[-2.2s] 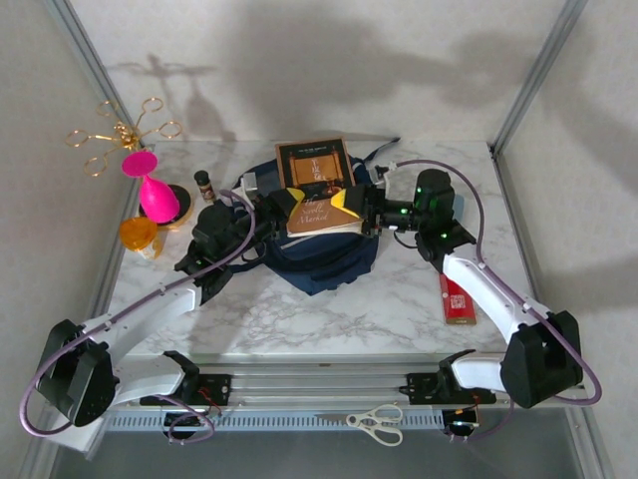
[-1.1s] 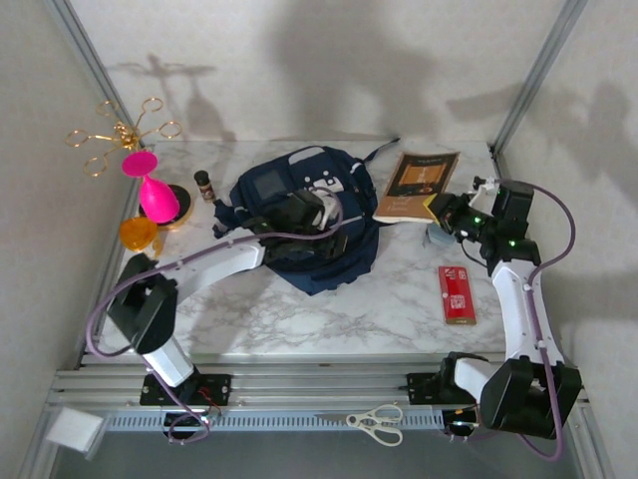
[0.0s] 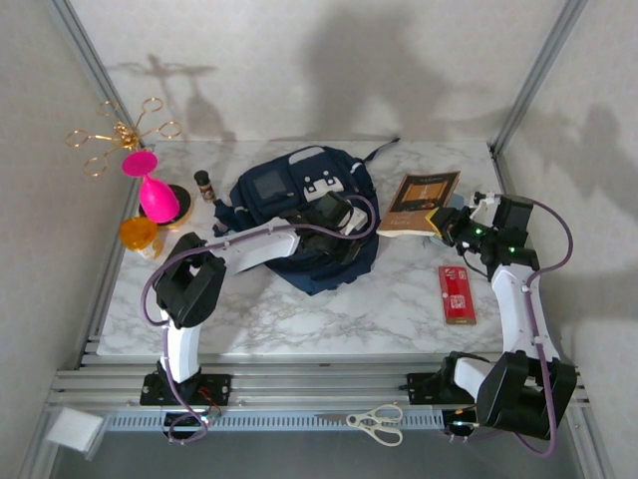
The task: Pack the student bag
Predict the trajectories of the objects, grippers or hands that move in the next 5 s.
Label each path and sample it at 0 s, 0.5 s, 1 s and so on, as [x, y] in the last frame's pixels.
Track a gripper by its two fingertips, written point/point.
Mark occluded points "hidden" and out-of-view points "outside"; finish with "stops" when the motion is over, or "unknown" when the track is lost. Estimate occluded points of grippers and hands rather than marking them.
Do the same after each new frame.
brown paperback book: [418, 205] [383, 207] [349, 210] [315, 213] [314, 210] [313, 207] hidden hidden hidden hidden hidden
navy blue backpack: [309, 218] [309, 220] [310, 223] [310, 226] [310, 225] [310, 224] [319, 219] [326, 213] [327, 211] [329, 207] [331, 204]
robot's left gripper: [348, 247]/[354, 250] [349, 219]/[350, 220] [341, 173]/[342, 174] [340, 171]/[340, 171] [341, 170]/[341, 170] [352, 179]/[352, 179] [378, 180]/[379, 180] [314, 177]/[331, 172] [249, 234]/[265, 224] [242, 240]/[257, 229] [227, 246]/[242, 233]
robot's right gripper: [428, 217]/[429, 219] [427, 221]/[428, 223] [354, 245]/[356, 247] [333, 217]/[344, 224] [334, 247]/[345, 250] [331, 232]/[335, 233] [396, 223]/[406, 227] [363, 233]/[375, 235] [325, 273]/[337, 275] [312, 268]/[327, 268] [281, 268]/[298, 268]

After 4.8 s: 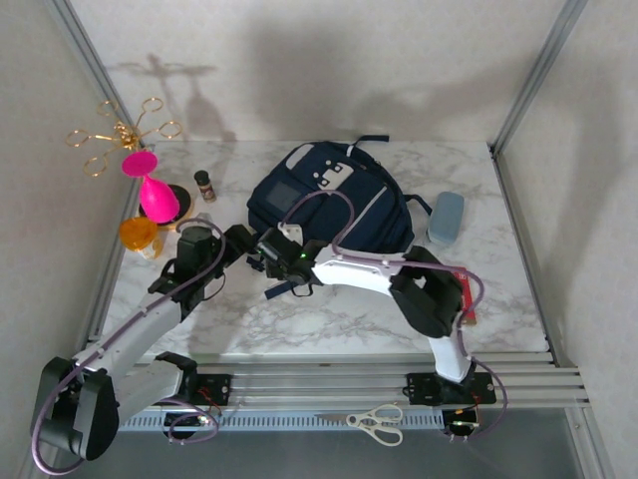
robot's left gripper: [230, 244]/[245, 231] [225, 246]/[240, 232] [224, 247]/[240, 233] [225, 249]/[241, 235] [227, 250]/[242, 235] [257, 251]/[266, 239] [288, 251]/[293, 241] [280, 229]/[282, 226] [303, 250]/[310, 237] [315, 259]/[317, 248] [307, 265]/[309, 248]
robot's right gripper: [275, 265]/[292, 265] [297, 256]/[314, 258] [294, 252]/[307, 254] [300, 253]/[308, 254] [305, 254]/[306, 254] [306, 260]/[308, 260] [309, 266]/[310, 266] [331, 269]/[332, 269] [325, 278]/[326, 278] stops

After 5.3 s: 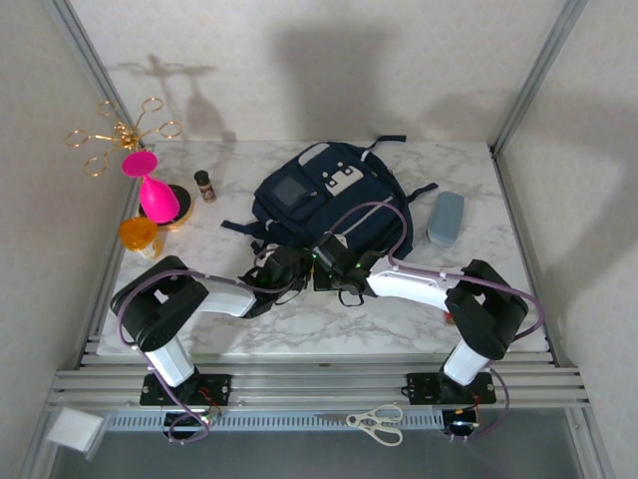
navy blue backpack: [333, 206] [317, 212] [307, 216] [307, 217] [298, 220] [295, 224] [296, 226] [291, 222] [284, 219] [278, 221] [277, 223]
robot's left gripper: [312, 259]/[313, 255] [259, 237]/[259, 236] [275, 256]/[282, 239] [301, 279]/[307, 263] [262, 260]/[262, 260] [240, 267]/[251, 250] [283, 284]/[293, 263] [272, 271]/[273, 270] [233, 267]/[233, 266] [219, 274]/[228, 264] [240, 249]/[252, 239]
robot's right gripper: [322, 276]/[324, 276] [352, 275]/[353, 275] [334, 278]/[335, 278] [332, 277]/[333, 277] [344, 267]/[345, 267] [336, 272]/[337, 272] [333, 272]/[334, 271] [335, 271]/[336, 270] [338, 247]/[339, 247] [341, 242]/[357, 240] [320, 226]/[334, 229]

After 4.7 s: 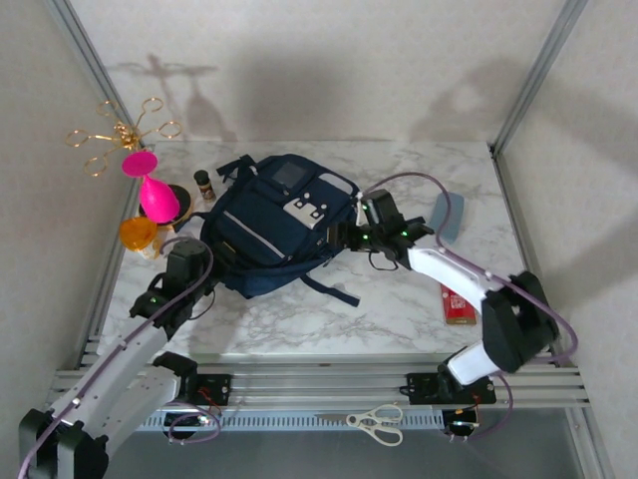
navy blue backpack: [276, 223] [278, 223] [280, 221] [295, 220] [310, 218] stops
robot's left gripper: [217, 262]/[227, 250] [256, 245]/[268, 236] [284, 244]/[297, 236] [288, 270]/[296, 265] [296, 245]/[302, 242] [324, 245]/[346, 238] [313, 247]/[334, 243] [314, 244]/[331, 242] [285, 243]/[299, 239] [295, 247]/[313, 246] [296, 255]/[309, 255]
robot's right gripper: [331, 237]/[348, 238] [328, 216]/[343, 221] [324, 209]/[338, 218] [338, 219]/[338, 220] [360, 228]/[360, 229] [351, 232]/[352, 233] stops

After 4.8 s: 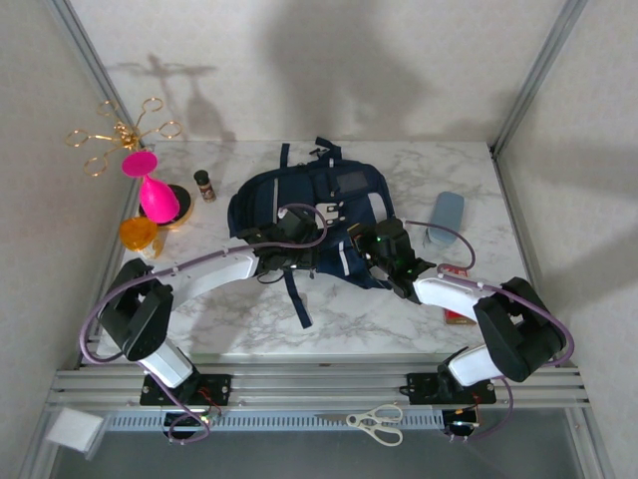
navy blue backpack: [312, 219] [312, 219] [313, 219] [308, 214] [306, 213] [306, 213] [322, 215] [330, 218] stops
robot's left gripper: [295, 252]/[311, 253] [303, 254]/[308, 254] [299, 254]/[301, 254] [305, 255]/[306, 255] [308, 254]/[308, 254] [307, 254]/[308, 254] [296, 253]/[296, 253] [309, 258]/[309, 258] stops
robot's right gripper: [350, 231]/[350, 232] [350, 231]/[350, 232] [358, 224]/[358, 225] [360, 190]/[363, 197] [336, 219]/[347, 232] [320, 236]/[322, 239] [357, 222]/[358, 222] [350, 226]/[364, 241] [320, 242]/[331, 260] [323, 248]/[332, 269] [327, 251]/[327, 252]

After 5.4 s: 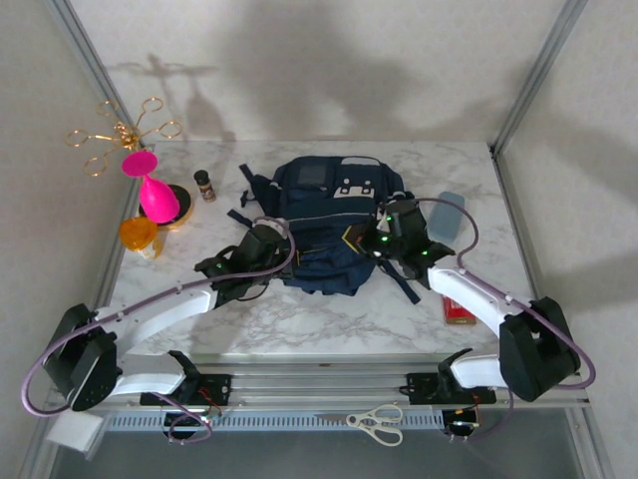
robot's left gripper: [293, 256]/[293, 256] [293, 258]/[293, 258] [295, 261]/[295, 261] [291, 257]/[292, 257] [281, 234]/[282, 234] [253, 234]/[254, 234] [278, 239]/[284, 238] [320, 245]/[331, 246] [325, 238]/[341, 239] [323, 239]/[340, 240] [331, 225]/[351, 232]
robot's right gripper: [346, 236]/[346, 237] [370, 226]/[379, 236] [332, 251]/[346, 267] [327, 248]/[328, 248] [339, 237]/[339, 237] [338, 246]/[339, 247] [382, 220]/[406, 238] [430, 194]/[453, 218] [435, 196]/[456, 219] [431, 207]/[454, 227] [429, 210]/[448, 226]

